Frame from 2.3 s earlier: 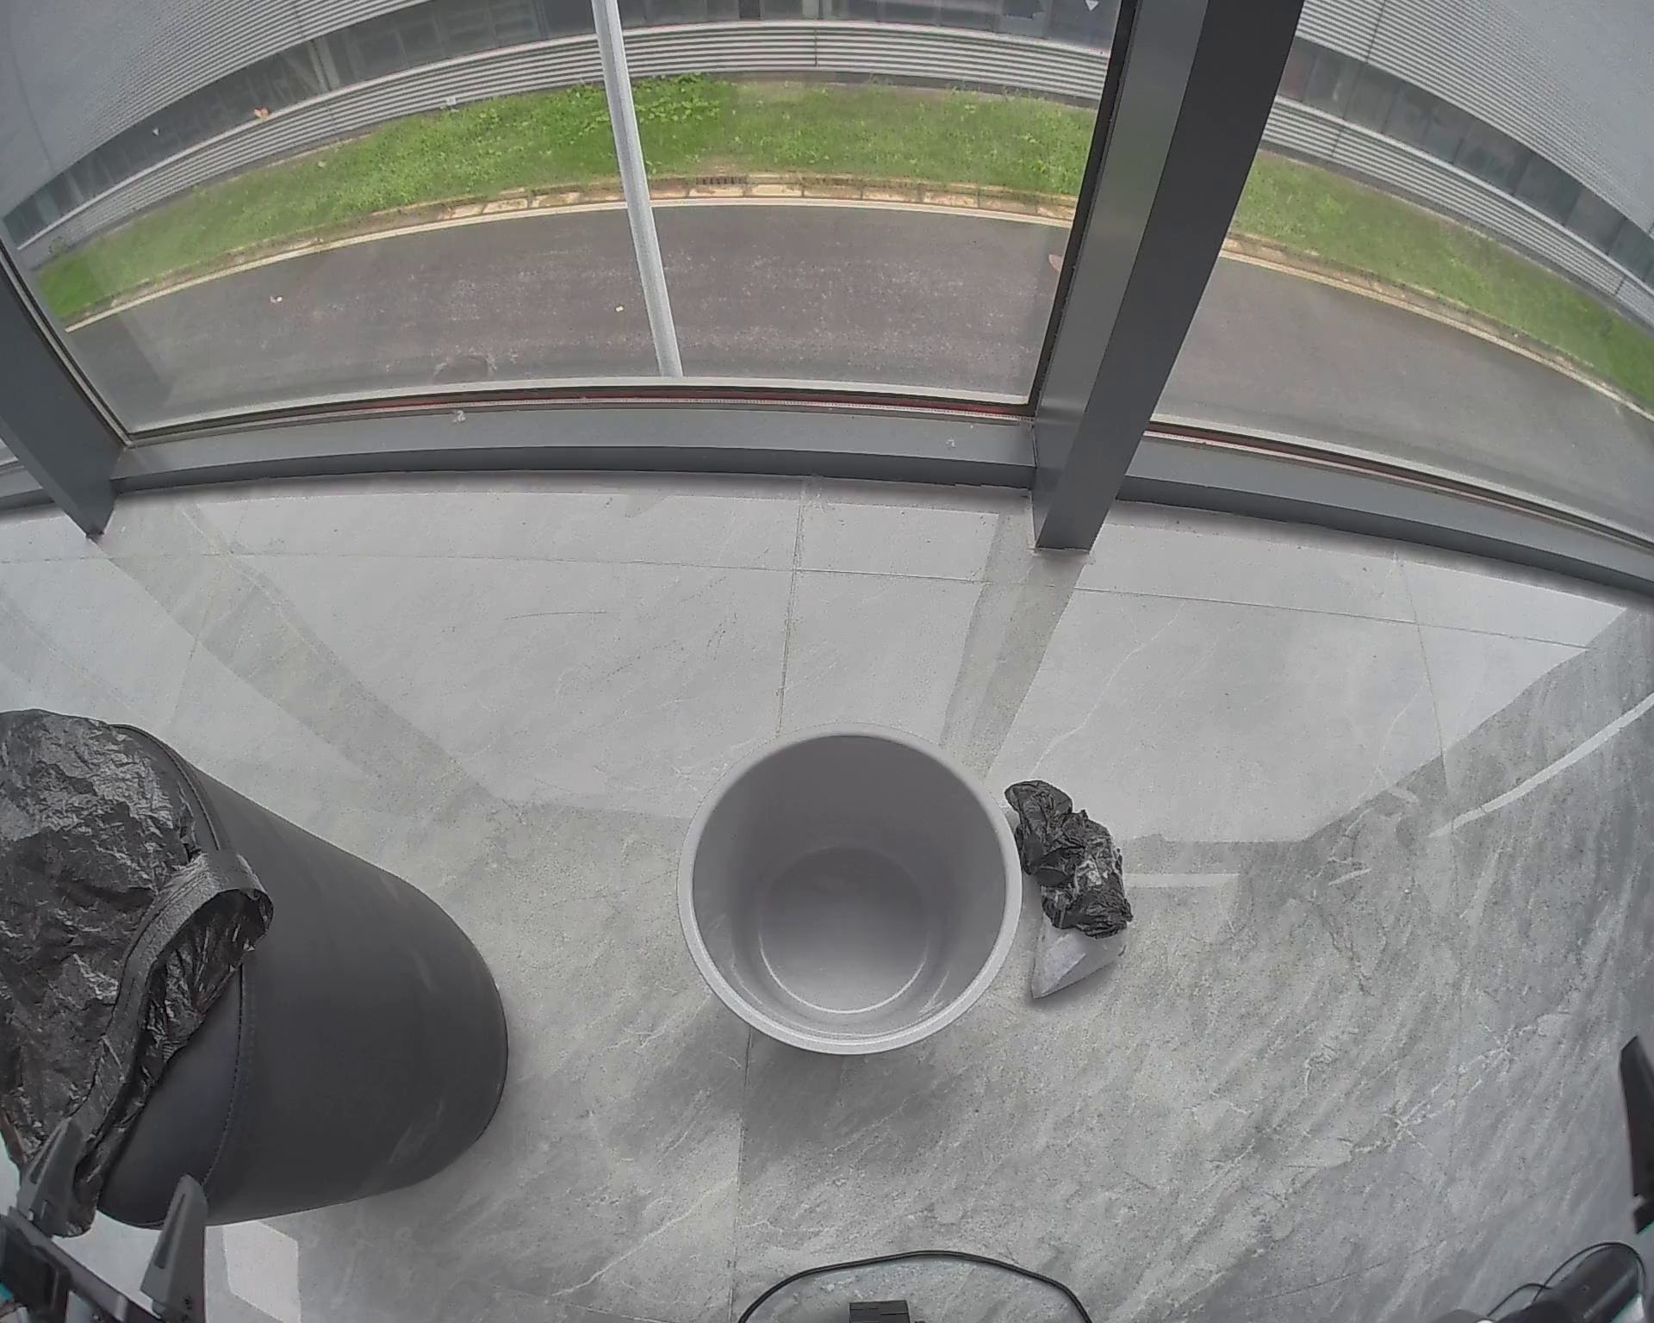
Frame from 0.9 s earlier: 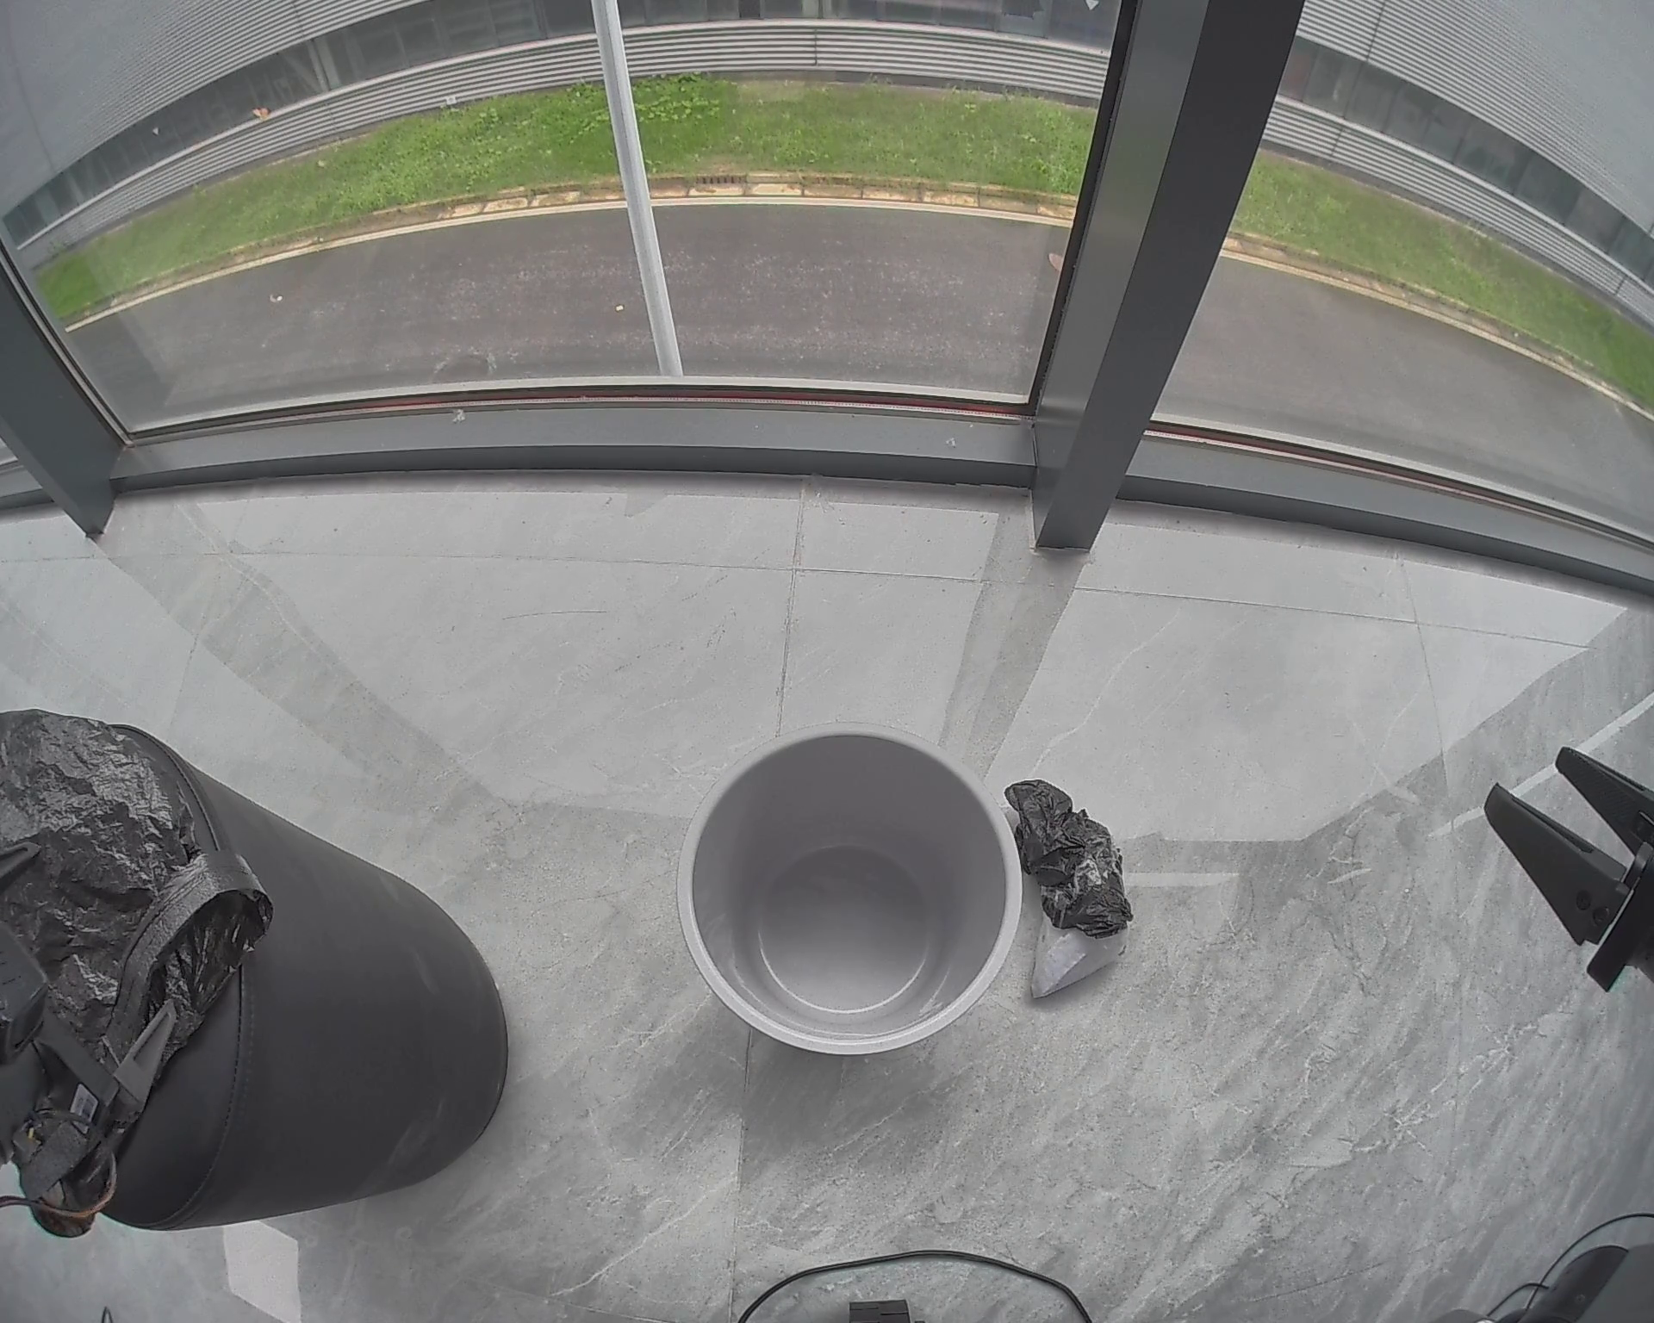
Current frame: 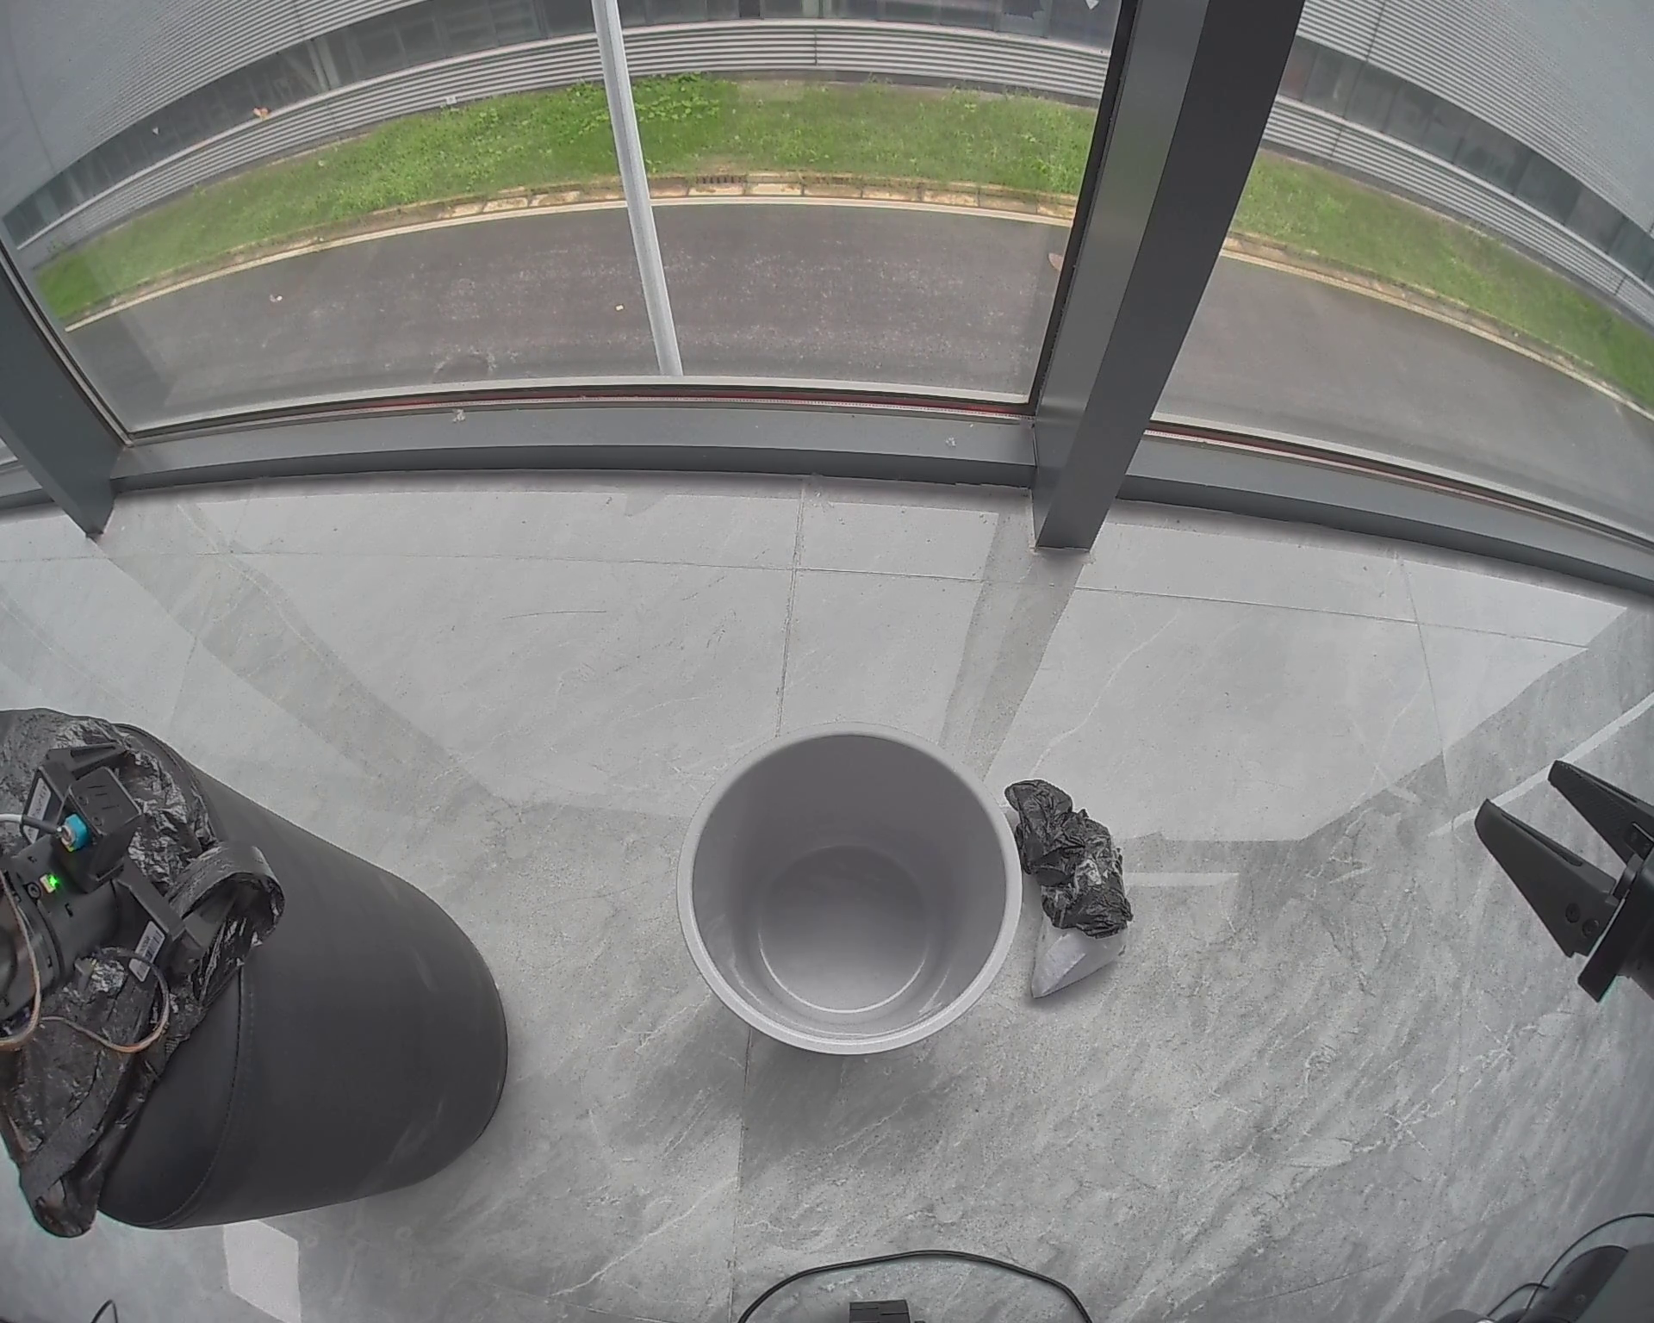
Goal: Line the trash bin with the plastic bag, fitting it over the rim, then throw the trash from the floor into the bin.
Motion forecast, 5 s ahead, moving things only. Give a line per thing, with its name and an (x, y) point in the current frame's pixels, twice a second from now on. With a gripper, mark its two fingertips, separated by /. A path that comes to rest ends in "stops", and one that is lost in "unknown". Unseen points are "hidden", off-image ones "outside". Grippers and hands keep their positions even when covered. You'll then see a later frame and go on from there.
black plastic bin liner: (114, 935) (105, 935) (248, 825) (429, 687) (530, 599) (610, 523) (655, 481) (647, 487) (660, 528) (707, 716) (755, 868)
robot's left gripper: (125, 753)/(229, 878) (168, 757)/(231, 828) (249, 676)/(255, 677) (436, 371)/(440, 363) (595, 169)/(600, 155) (685, 99)/(691, 81) (663, 50)/(669, 30) (662, 52)/(668, 32) (656, 63)/(662, 43) (608, 413)/(613, 400) (647, 770)/(651, 763)
robot's right gripper: (1494, 811)/(1561, 772) (1493, 815)/(1559, 775) (1483, 832)/(1550, 787) (1308, 858)/(1390, 789) (920, 877)/(1062, 804) (762, 901)/(914, 829) (751, 920)/(903, 833) (742, 892)/(901, 807) (826, 839)/(833, 836) (907, 885)/(914, 882) (1023, 910)/(1028, 907)

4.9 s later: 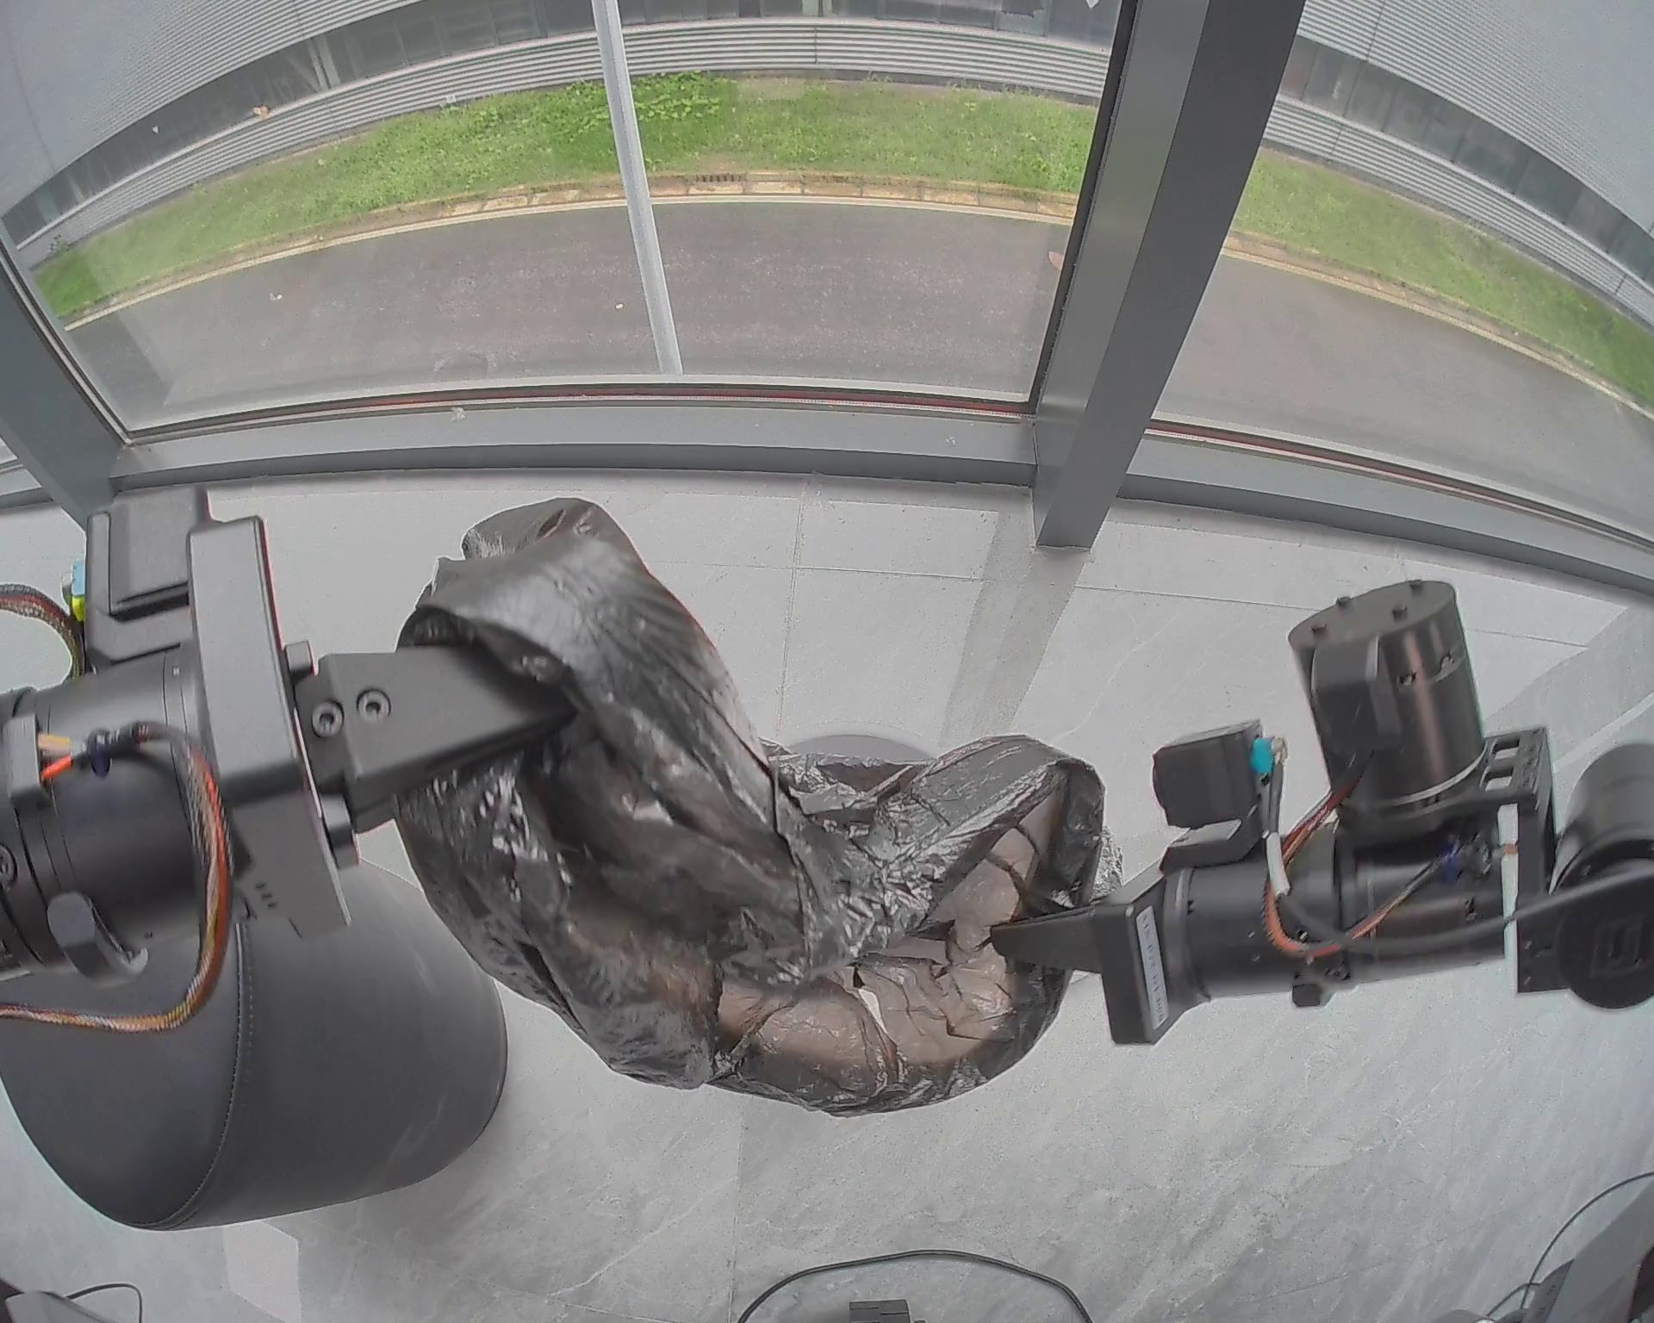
black plastic bin liner: (744, 866) (796, 879) (848, 891) (891, 918) (923, 966) (955, 1014) (916, 980) (858, 925) (848, 923) (852, 934) (855, 946)
robot's left gripper: (619, 690)/(624, 682) (794, 1039)/(801, 1039) (815, 879)/(820, 872) (735, 787)/(739, 779) (694, 792)/(697, 784) (740, 869)/(744, 861) (723, 845)/(726, 838) (705, 810)/(707, 803) (725, 817)/(727, 811) (725, 838)/(727, 832) (727, 869)/(729, 862)
robot's right gripper: (1000, 937)/(1006, 933) (1079, 838)/(1084, 837) (1084, 952)/(1089, 951) (1088, 876)/(1094, 877) (1127, 940)/(1132, 941) (1201, 1016)/(1206, 1017) (1154, 939)/(1159, 940) (1044, 889)/(1049, 891) (1014, 873)/(1019, 874) (1010, 912)/(1015, 913) (1026, 932)/(1031, 934)

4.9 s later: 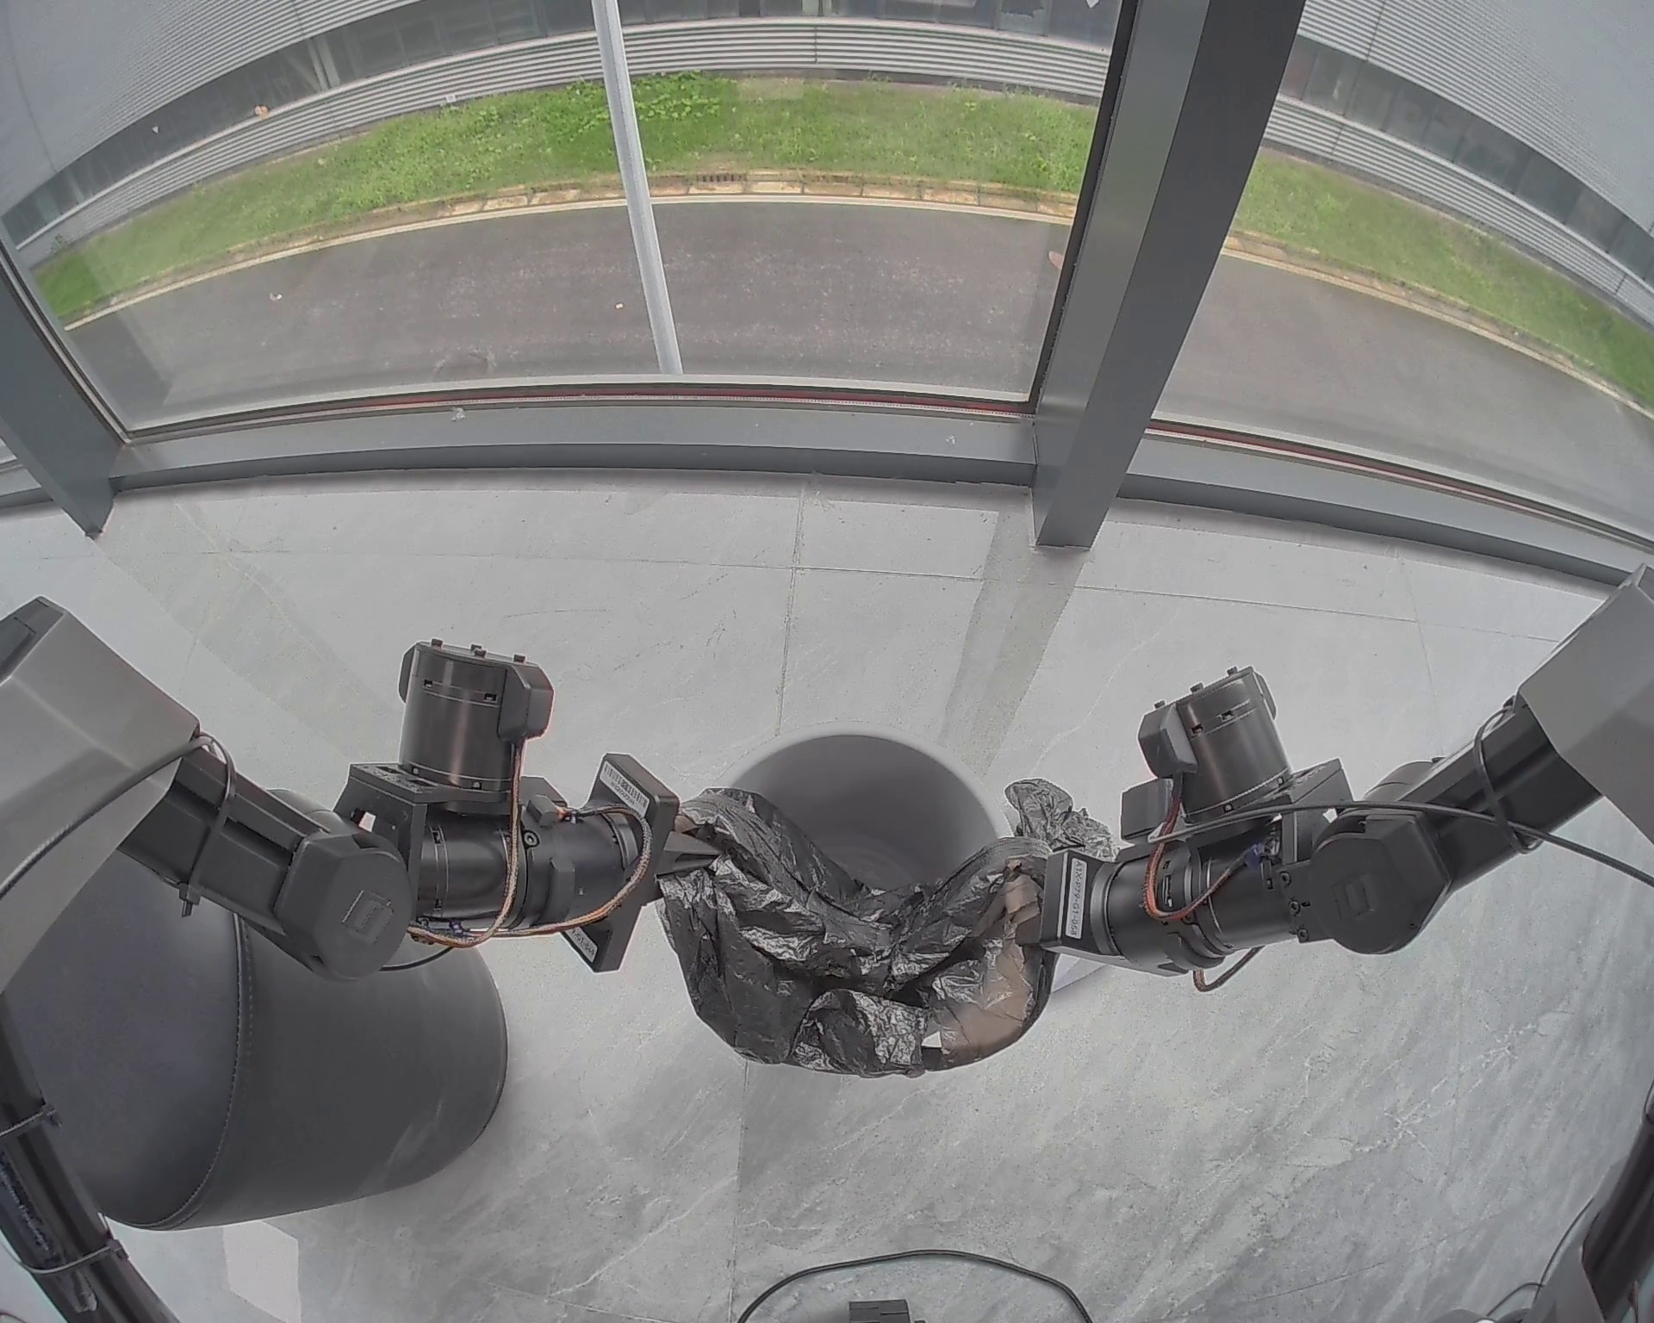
robot's left gripper: (727, 862)/(730, 856) (721, 901)/(724, 895) (701, 875)/(704, 869) (687, 832)/(690, 826) (689, 837)/(691, 831) (688, 841)/(691, 836) (691, 842)/(694, 837) (697, 830)/(699, 824) (704, 821)/(707, 815) stops
robot's right gripper: (1022, 934)/(1027, 935) (1024, 938)/(1029, 939) (1014, 904)/(1018, 905) (1028, 885)/(1032, 887) (1036, 886)/(1040, 888) (1019, 867)/(1065, 879) (988, 791)/(1098, 808) (856, 723)/(961, 674) (808, 829)/(907, 768) (815, 884)/(911, 819) (810, 887)/(905, 824)

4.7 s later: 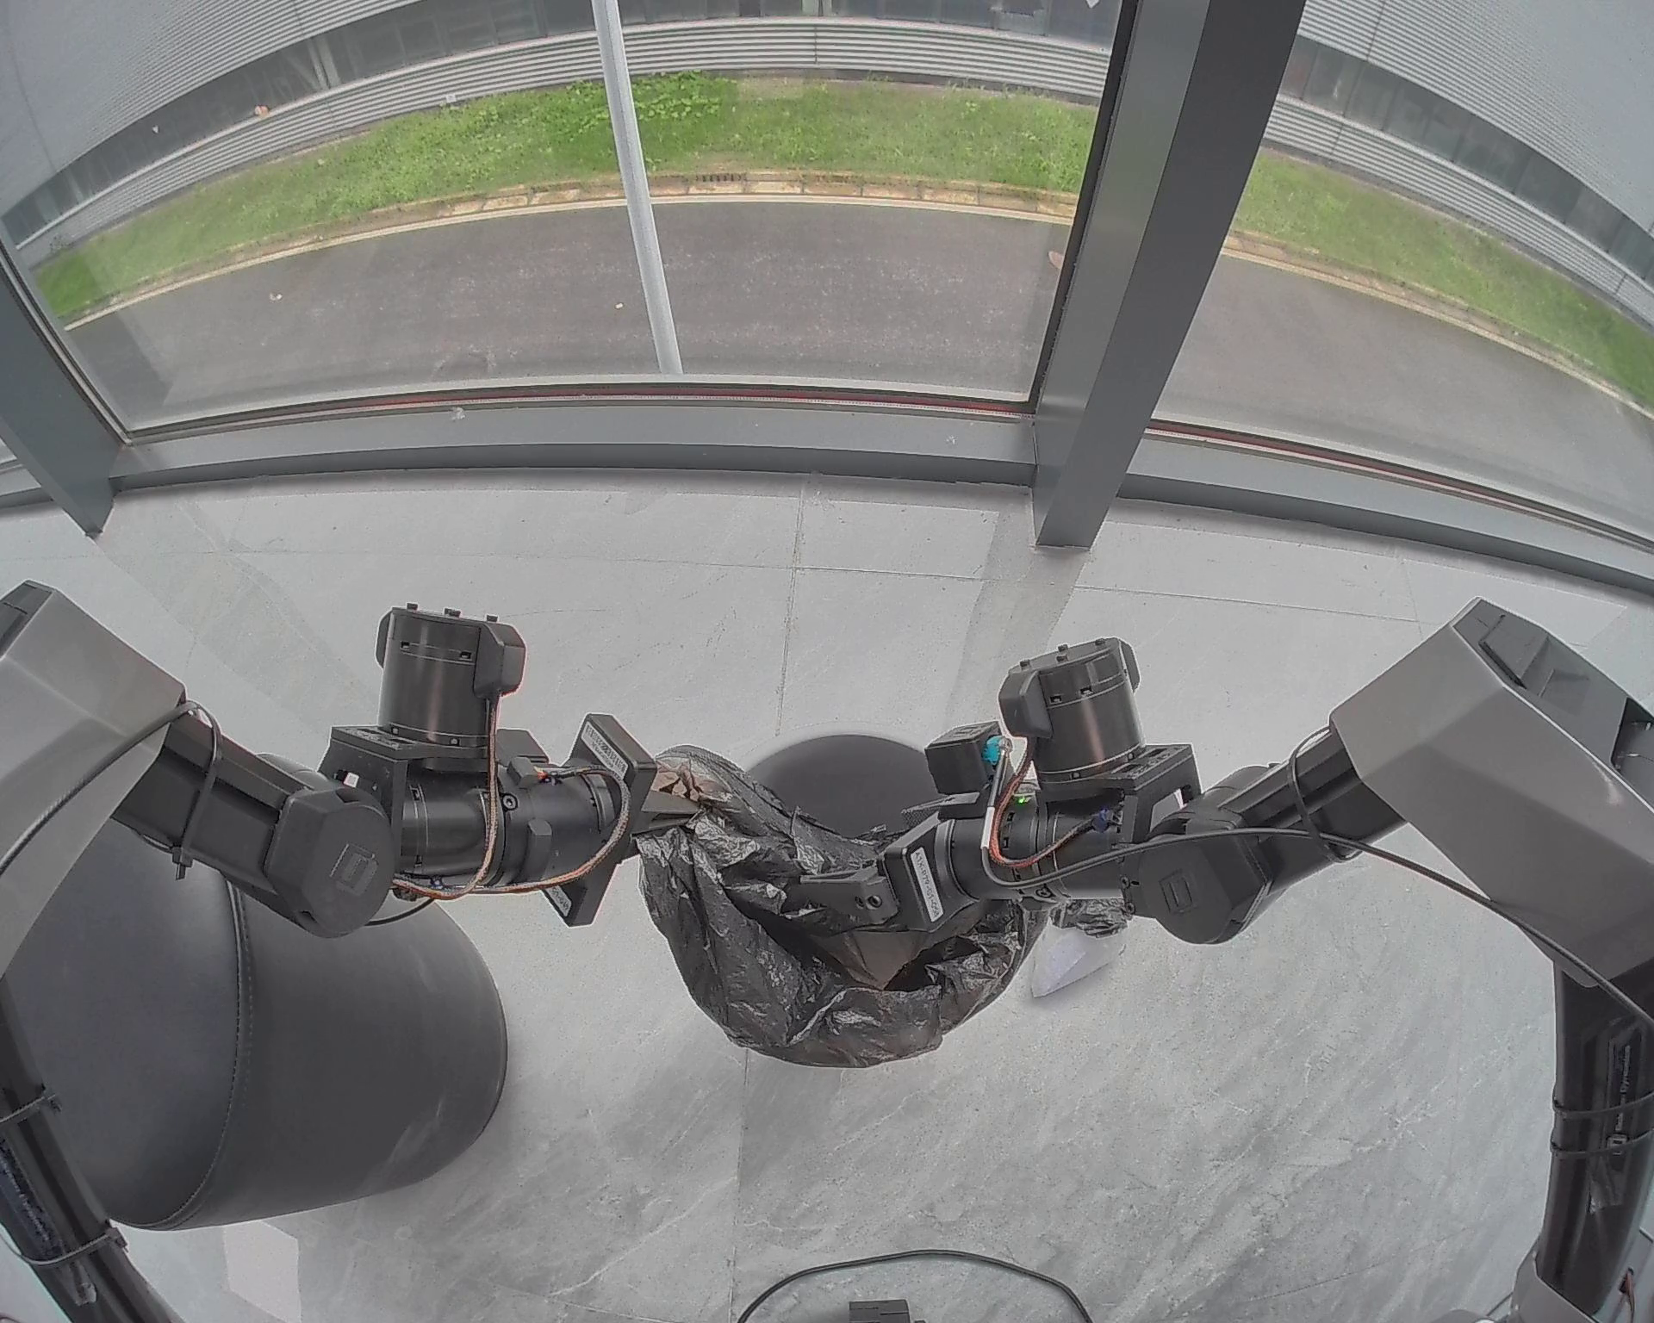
black plastic bin liner: (835, 917) (833, 919) (832, 917) (834, 901) (841, 886) (843, 868) (843, 872) (843, 877) (844, 879) (840, 879) (822, 860)
robot's left gripper: (704, 818)/(706, 813) (705, 819)/(707, 813) (705, 820)/(707, 814) (704, 819)/(707, 813) (741, 821)/(744, 816) (723, 810)/(726, 806) (708, 792)/(711, 788) (712, 798)/(715, 795) (712, 800)/(715, 797) (710, 798)/(713, 795) (686, 791)/(689, 787)
robot's right gripper: (812, 883)/(908, 819) (809, 892)/(903, 830) (849, 852)/(853, 849) (852, 808)/(857, 806) (880, 758)/(885, 756) (883, 707)/(888, 704) (888, 707)/(893, 704) (898, 699)/(903, 696) (876, 704)/(922, 684) (832, 676)/(951, 632) (852, 694)/(972, 648)

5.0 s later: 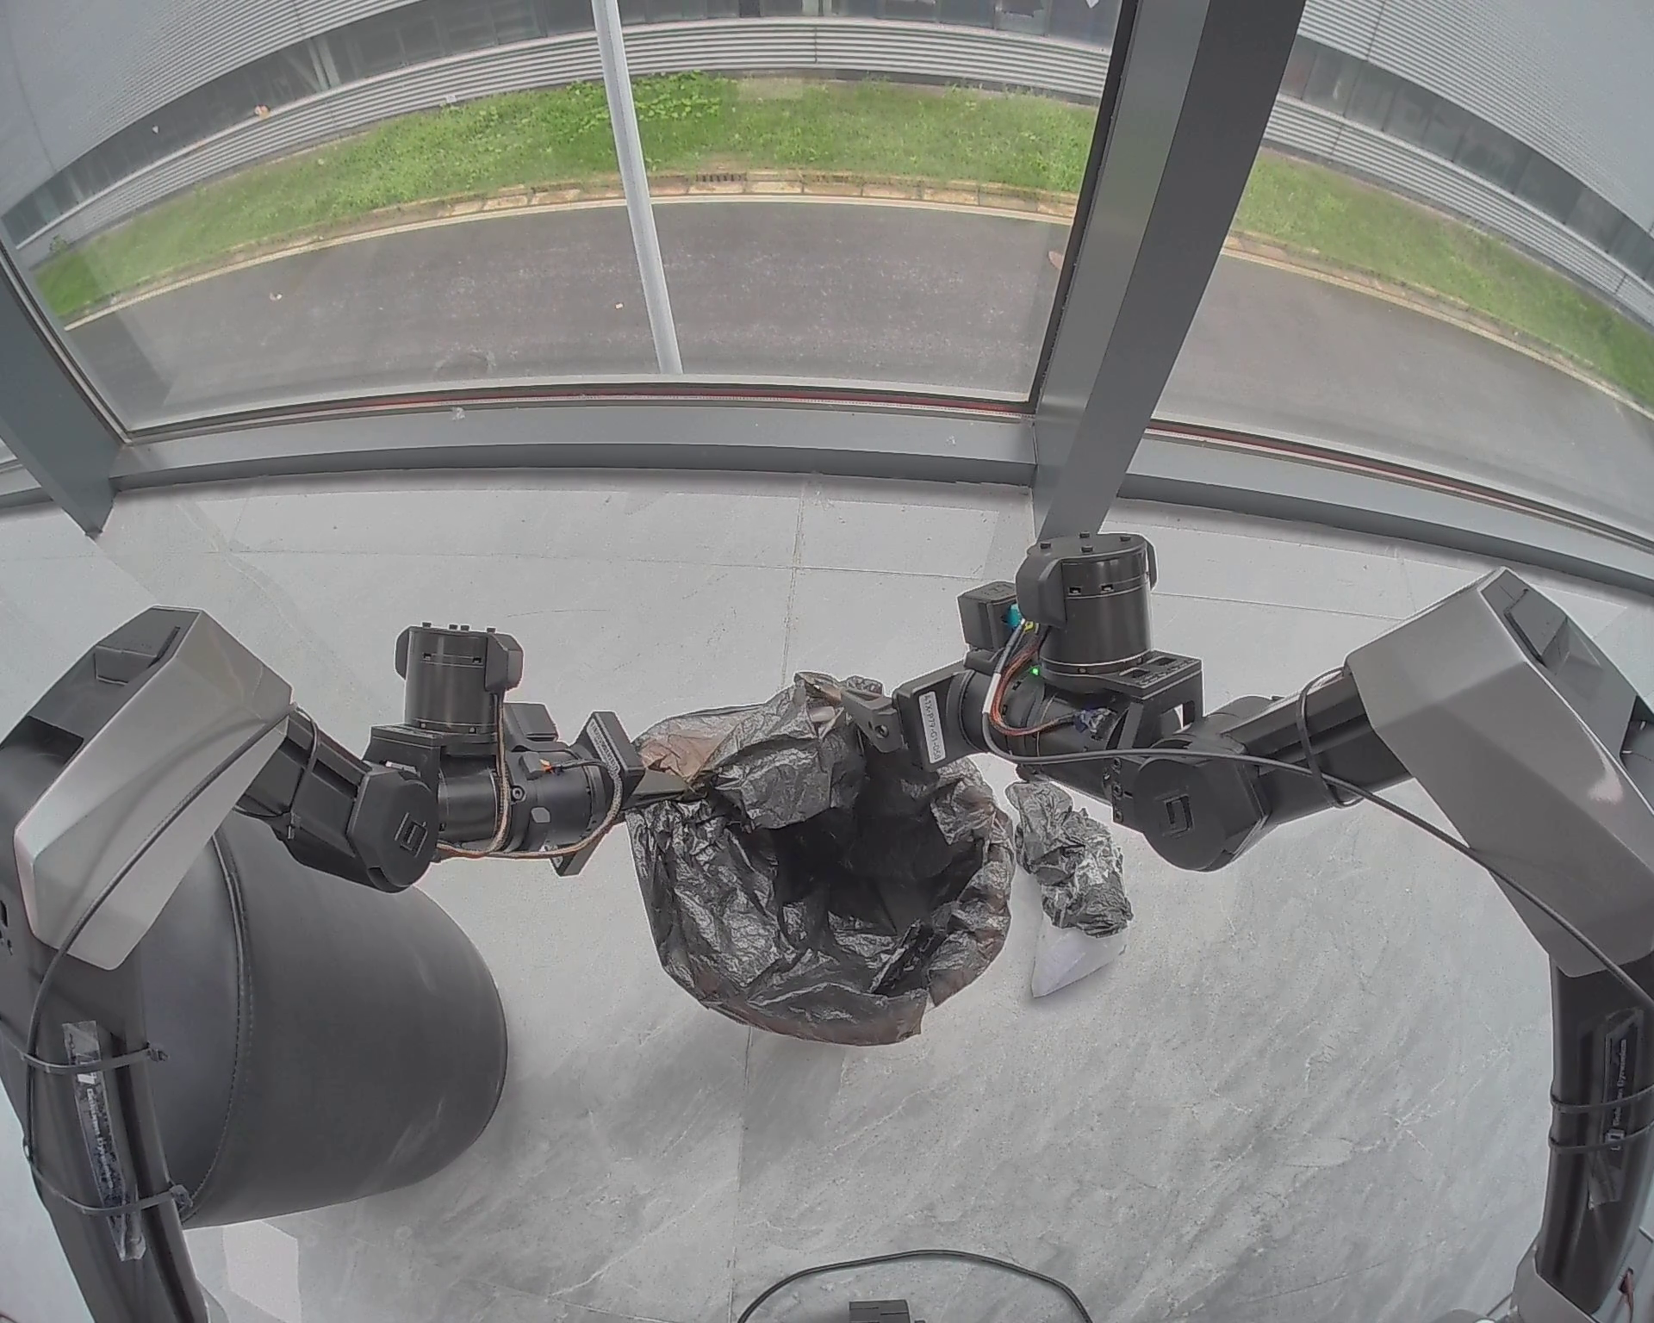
black plastic bin liner: (822, 860) (840, 860) (848, 860) (852, 860) (864, 866) (884, 881) stops
round gray trash bin: (832, 873) (851, 872) (858, 871) (863, 872) (875, 876) (892, 884) stops
robot's left gripper: (686, 791)/(689, 787) (669, 822)/(734, 735) (634, 874)/(703, 787) (608, 890)/(681, 812) (619, 915)/(696, 851) (644, 946)/(726, 891) (600, 902)/(682, 835) (559, 873)/(661, 810) (462, 809)/(573, 758) (437, 790)/(535, 738) (435, 791)/(532, 740)
robot's right gripper: (852, 694)/(972, 648) (855, 690)/(975, 648) (854, 693)/(975, 652) (852, 694)/(972, 652) (854, 711)/(973, 669) (857, 718)/(975, 676) (932, 712)/(1052, 693) (1093, 766)/(1202, 768) (1077, 780)/(1177, 782) (1056, 844)/(1151, 835) (1033, 856)/(1128, 843)

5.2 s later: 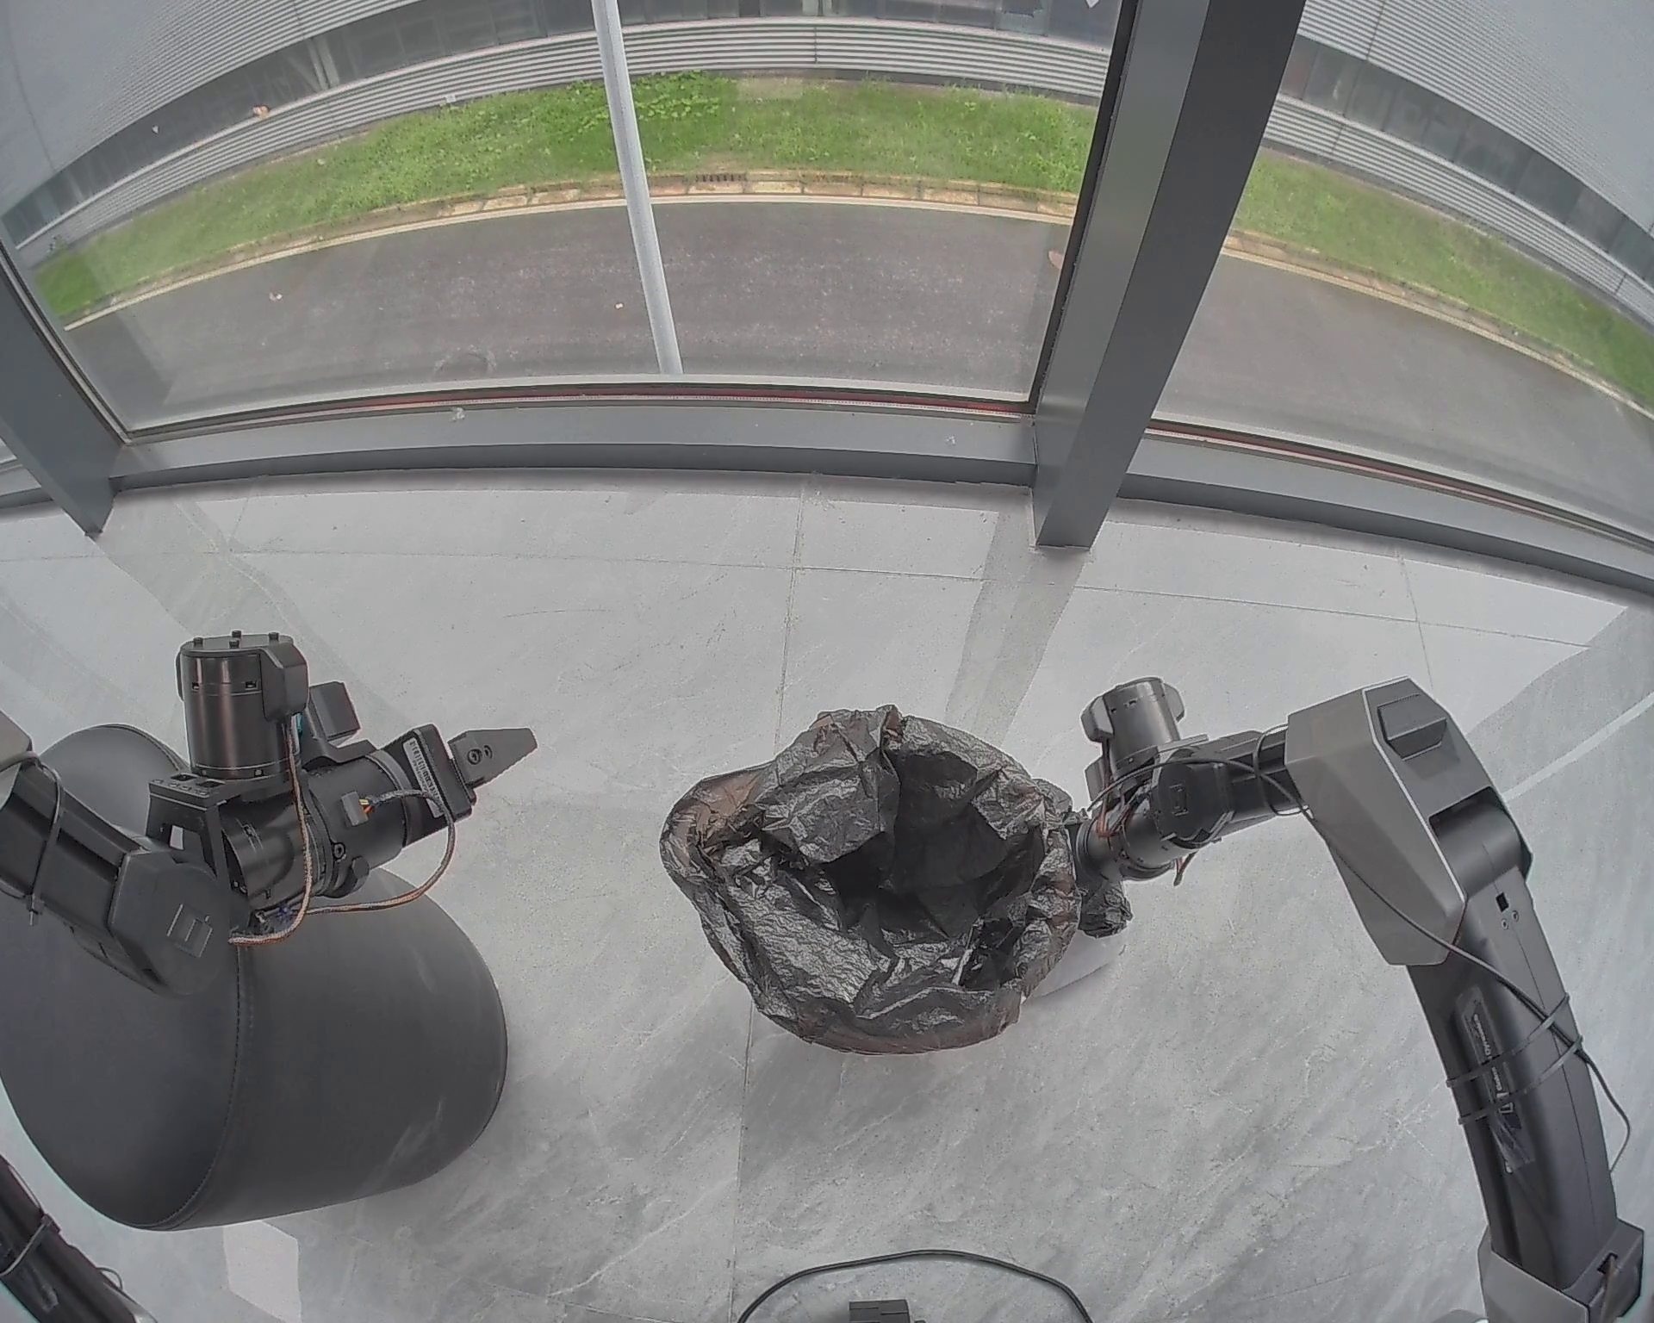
crumpled black and white trash: (1070, 884) (1070, 884) (1070, 884) (1067, 886) (1063, 891) (1059, 894) (1060, 891) (1072, 875) (1067, 857) (1016, 826) (976, 857)
robot's left gripper: (434, 791)/(532, 739) (438, 799)/(535, 749) (441, 804)/(538, 753) (444, 810)/(541, 760) (445, 813)/(542, 763) (446, 815)/(543, 765) (448, 818)/(546, 769) (451, 821)/(548, 771) (450, 819)/(547, 769) (445, 809)/(542, 758) (455, 815)/(554, 765)
robot's right gripper: (1023, 880)/(1118, 865) (1030, 990)/(1122, 972) (1052, 1037)/(1146, 1018) (1057, 1042)/(1151, 1022) (1025, 937)/(1122, 921) (1000, 922)/(1095, 893) (1032, 929)/(1124, 902) (1058, 921)/(1117, 904) (1097, 898)/(1105, 895) (1058, 808)/(1069, 804) (1025, 958)/(1039, 952)

